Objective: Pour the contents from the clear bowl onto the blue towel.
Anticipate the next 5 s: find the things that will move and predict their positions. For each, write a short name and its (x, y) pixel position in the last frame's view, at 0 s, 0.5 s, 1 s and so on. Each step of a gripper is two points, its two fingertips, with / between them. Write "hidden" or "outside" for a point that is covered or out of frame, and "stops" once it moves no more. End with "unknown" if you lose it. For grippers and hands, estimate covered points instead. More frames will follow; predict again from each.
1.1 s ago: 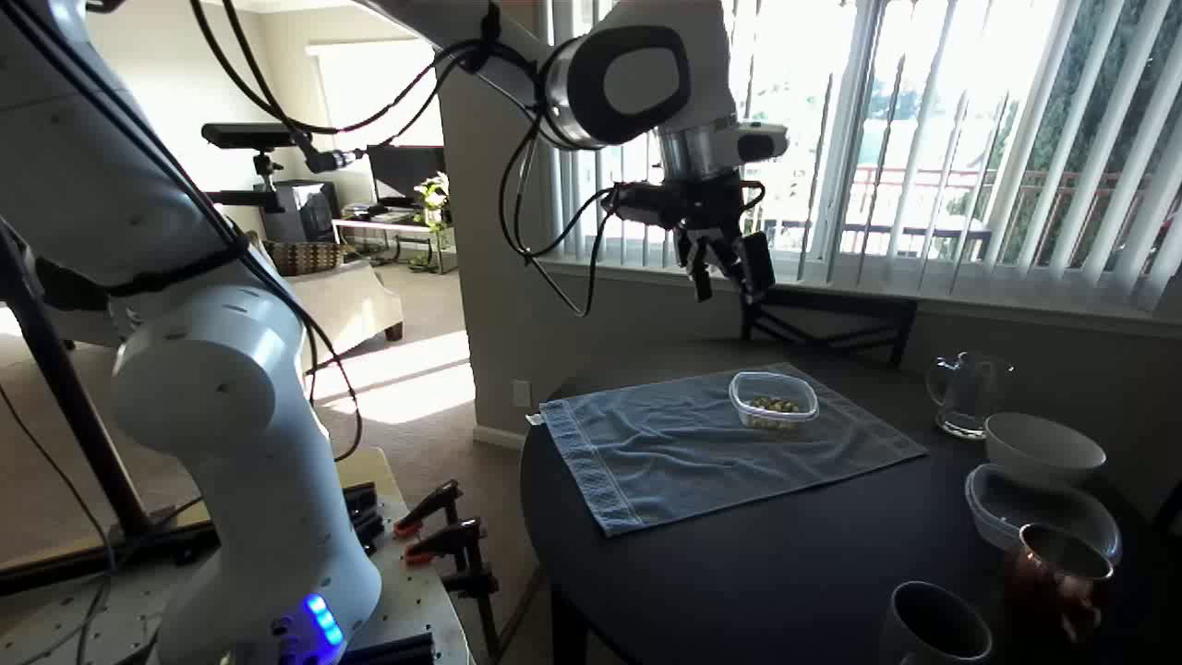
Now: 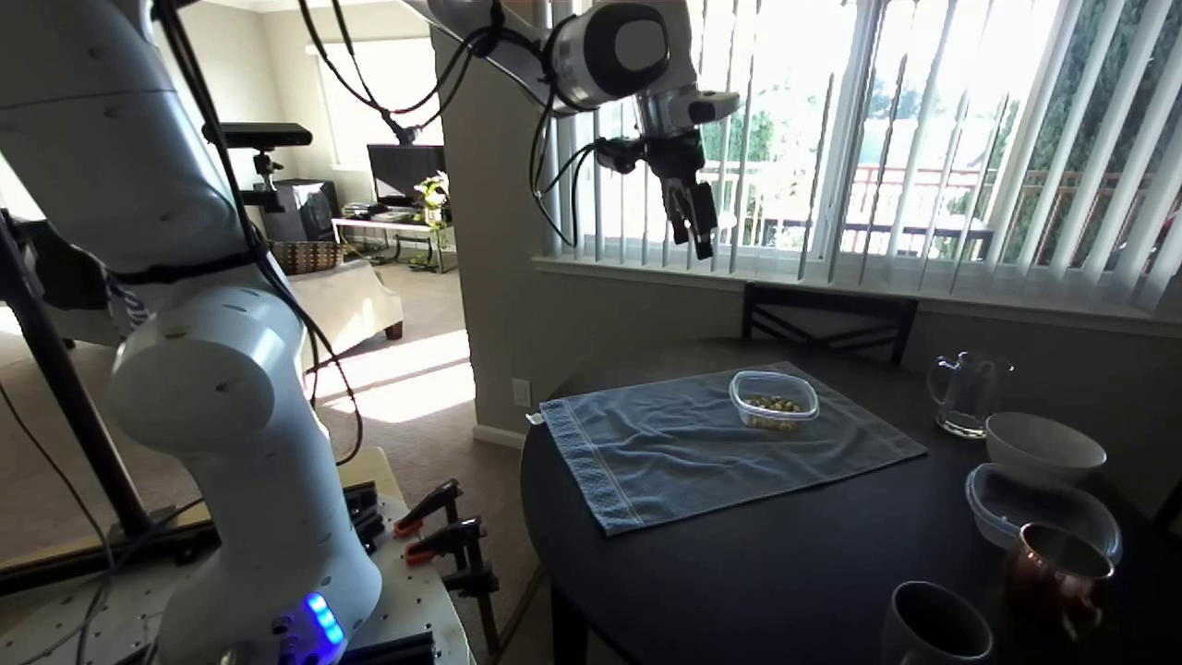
gripper: (704, 259)/(684, 245) (661, 293)/(660, 284) (675, 332)/(683, 320) (725, 355)/(736, 340) (716, 369)/(725, 355) (717, 368)/(726, 354) (733, 374)/(731, 354) (747, 397)/(743, 376) (752, 417)/(750, 396) (758, 428)/(759, 409) (770, 427)/(771, 418)

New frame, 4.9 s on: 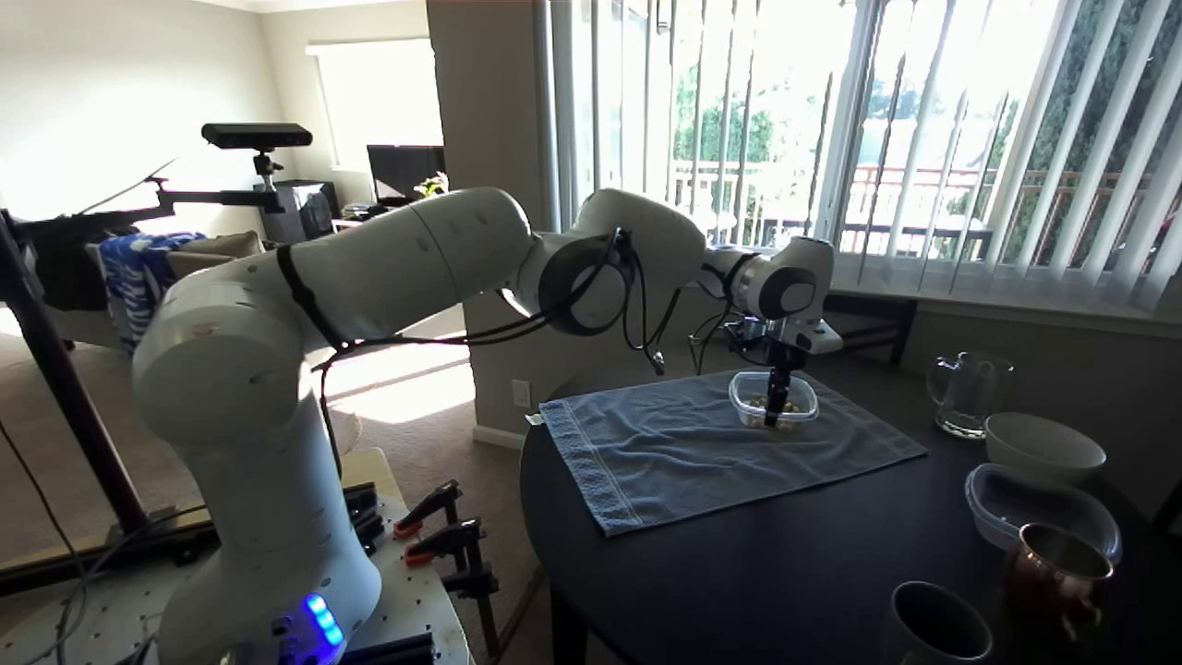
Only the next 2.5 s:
clear plastic bowl with food: (774, 401) (774, 402) (789, 399) (821, 355) (829, 334) (863, 333)
gripper: (770, 427)/(771, 416) (770, 422)/(770, 420) (789, 404)/(789, 402) (822, 346)/(821, 344) (830, 320)/(828, 319) (860, 312)/(858, 313)

